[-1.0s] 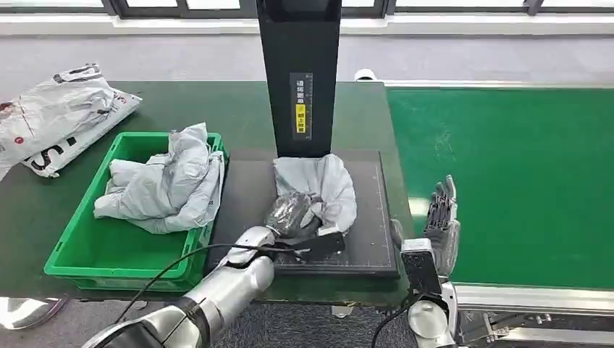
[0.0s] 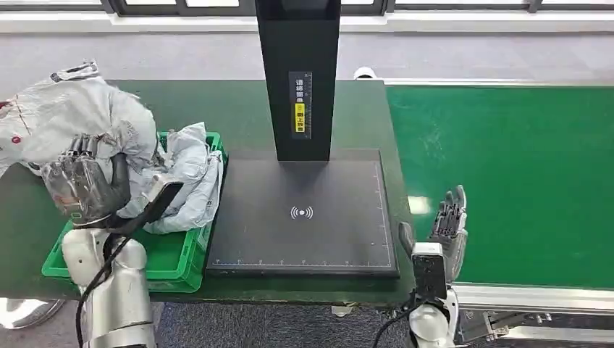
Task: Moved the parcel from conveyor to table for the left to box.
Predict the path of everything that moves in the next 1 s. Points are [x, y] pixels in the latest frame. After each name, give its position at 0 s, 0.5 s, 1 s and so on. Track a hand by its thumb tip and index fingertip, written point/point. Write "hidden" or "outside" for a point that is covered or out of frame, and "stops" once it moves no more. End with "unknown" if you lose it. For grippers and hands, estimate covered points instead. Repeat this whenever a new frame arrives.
grey plastic parcel: [107, 144] [126, 176] [129, 183]
left robot hand: [121, 156]/[97, 137] [169, 184]/[150, 168] [162, 171]/[114, 152]

